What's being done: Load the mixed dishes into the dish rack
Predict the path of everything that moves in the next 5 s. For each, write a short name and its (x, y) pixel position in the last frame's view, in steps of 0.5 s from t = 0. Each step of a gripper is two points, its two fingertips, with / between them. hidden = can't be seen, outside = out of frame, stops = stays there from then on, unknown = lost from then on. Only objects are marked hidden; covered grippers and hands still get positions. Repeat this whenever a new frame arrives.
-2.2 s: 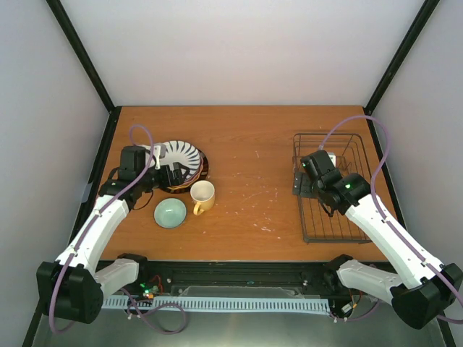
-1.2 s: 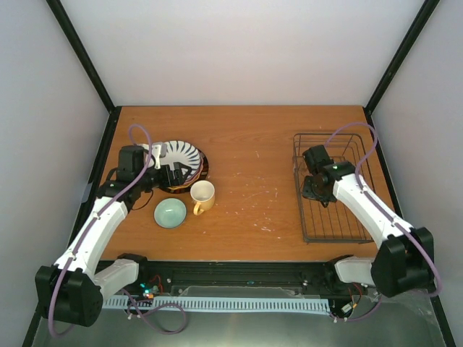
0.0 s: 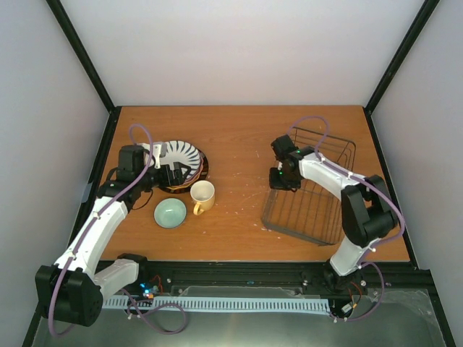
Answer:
wire dish rack: (310, 185) (296, 180) (290, 176) (289, 175) (287, 174) (285, 173) (281, 171) stops
robot's left gripper: (168, 170)/(190, 168) (167, 170)/(189, 168) (167, 170)/(189, 168) (167, 170)/(189, 168) (167, 170)/(189, 168) (167, 169)/(189, 168) (167, 169)/(189, 168) (172, 167)/(189, 169) (180, 173)/(194, 175) (190, 184)/(202, 188) (189, 185)/(200, 189)
robot's right gripper: (277, 187)/(277, 187) (259, 188)/(259, 188) (281, 169)/(290, 169) (289, 151)/(289, 151) (275, 142)/(275, 142) (256, 133)/(256, 133) (247, 131)/(248, 131) (261, 124)/(274, 124) (270, 133)/(283, 134) (271, 139)/(284, 140) (274, 133)/(288, 134)

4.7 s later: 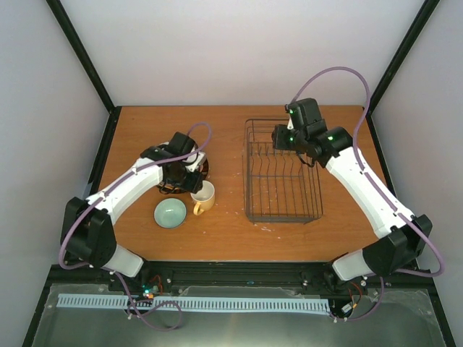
yellow mug: (203, 197) (203, 197) (203, 197) (206, 198) (216, 173) (220, 159) (219, 155) (218, 157) (217, 159) (220, 159) (232, 154)
robot's left gripper: (190, 184)/(202, 188) (189, 186)/(200, 190) (193, 191)/(199, 193) (196, 192)/(198, 192) (196, 148)/(198, 149) (211, 153)/(211, 153) (208, 146)/(209, 147) (208, 148)/(208, 149) (207, 151)/(207, 151) (205, 147)/(207, 151) (191, 141)/(205, 150)
robot's right gripper: (273, 136)/(286, 137) (274, 133)/(288, 134) (275, 134)/(288, 134) (274, 134)/(288, 135) (268, 149)/(280, 148) (247, 176)/(249, 169) (232, 184)/(233, 175) (223, 182)/(223, 172) (217, 176)/(217, 175) (218, 178)/(218, 177) (228, 172)/(229, 170)

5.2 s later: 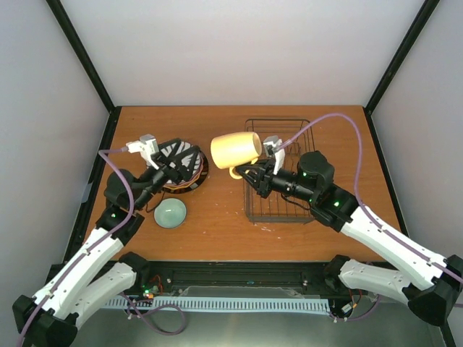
yellow mug: (236, 152) (266, 173) (265, 193) (262, 195) (263, 192) stops
pale green bowl: (170, 213) (170, 213) (170, 213) (170, 213) (170, 213) (170, 213) (170, 213) (170, 213) (170, 213) (180, 207) (207, 174)
robot's left gripper: (180, 139)/(198, 147) (157, 149)/(184, 152) (147, 155)/(176, 156) (147, 164)/(178, 165) (144, 168)/(175, 169) (141, 165)/(173, 165) (133, 157)/(164, 154) (134, 156)/(165, 154) (130, 157)/(162, 155) (130, 158)/(162, 156) (152, 157)/(181, 162)
robot's right gripper: (237, 167)/(238, 166) (270, 185)/(273, 185) (271, 203)/(273, 202) (266, 205)/(268, 204) (262, 204)/(270, 202) (270, 179)/(288, 177) (199, 209)/(216, 201) (172, 214)/(188, 206) (179, 220)/(193, 212) (180, 215)/(181, 214) (219, 176)/(220, 176)

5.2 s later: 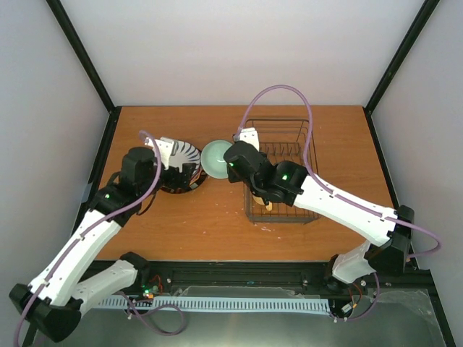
pale green bowl: (219, 159) (217, 162) (215, 164) (213, 165) (217, 173) (221, 181) (222, 179) (223, 176) (224, 174) stops
robot's left gripper: (169, 157)/(195, 165) (180, 150)/(203, 161) (190, 152)/(209, 161) (204, 157)/(205, 157) (203, 158)/(205, 159) (222, 165)/(222, 167) (232, 161)/(231, 163) (231, 163)/(230, 164) (232, 161)/(231, 163) stops
robot's right gripper: (237, 156)/(238, 156) (238, 159)/(238, 159) (237, 159)/(238, 159) (229, 161)/(230, 160) (223, 161)/(242, 156) (290, 172)/(310, 161) (250, 181)/(272, 166) (254, 174)/(261, 165) (258, 188)/(250, 177) (251, 182)/(245, 174) (241, 184)/(234, 179)

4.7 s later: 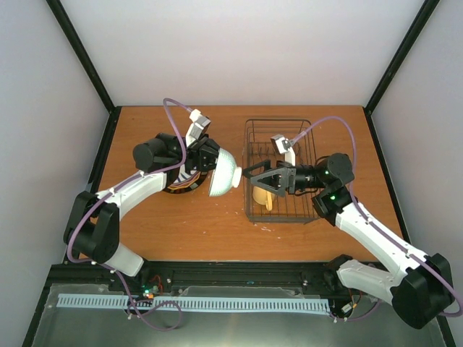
pale green bowl: (225, 173) (226, 171) (225, 171) (225, 169) (224, 168) (225, 166) (225, 164) (233, 162) (252, 160) (271, 159) (305, 173)
robot's left gripper: (233, 161)/(231, 162) (234, 160)/(233, 161) (233, 159)/(232, 161) (232, 158)/(231, 159) (233, 157)/(232, 159) (235, 156)/(234, 157) (239, 155)/(232, 165) (243, 150)/(230, 169) (243, 146)/(234, 165) (235, 139)/(238, 154) (210, 129)/(227, 145)
robot's right gripper: (251, 180)/(243, 173) (239, 183)/(233, 178) (238, 178)/(233, 175) (237, 176)/(233, 174) (237, 175)/(234, 173) (237, 174)/(235, 171) (235, 172)/(235, 169) (240, 171)/(240, 168) (249, 169)/(251, 165) (273, 166)/(283, 165) (308, 181)/(322, 182)

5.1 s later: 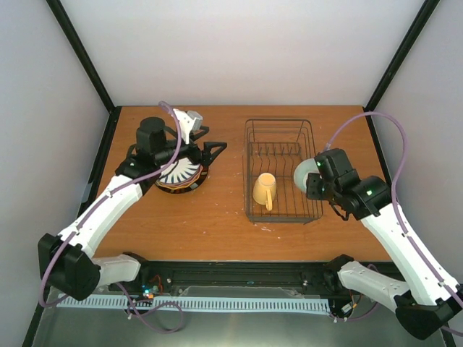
pale green bowl: (310, 176) (301, 190) (296, 195) (291, 200) (289, 202) stops
robot's left gripper: (208, 129)/(226, 145) (196, 142)/(218, 154) (187, 144)/(211, 153) (180, 147)/(206, 154) (156, 156)/(182, 154) (145, 173)/(170, 167) (143, 175)/(163, 168) (137, 165)/(147, 159) (149, 165)/(157, 160) (153, 165)/(156, 163) (155, 164)/(155, 164)
robot's right gripper: (309, 182)/(324, 183) (299, 194)/(313, 194) (288, 202)/(301, 202) (283, 199)/(295, 198) (282, 199)/(308, 198) (290, 176)/(312, 178) (285, 174)/(305, 176) (282, 173)/(302, 175) (282, 173)/(301, 175) (281, 174)/(300, 175) (277, 171)/(295, 172)

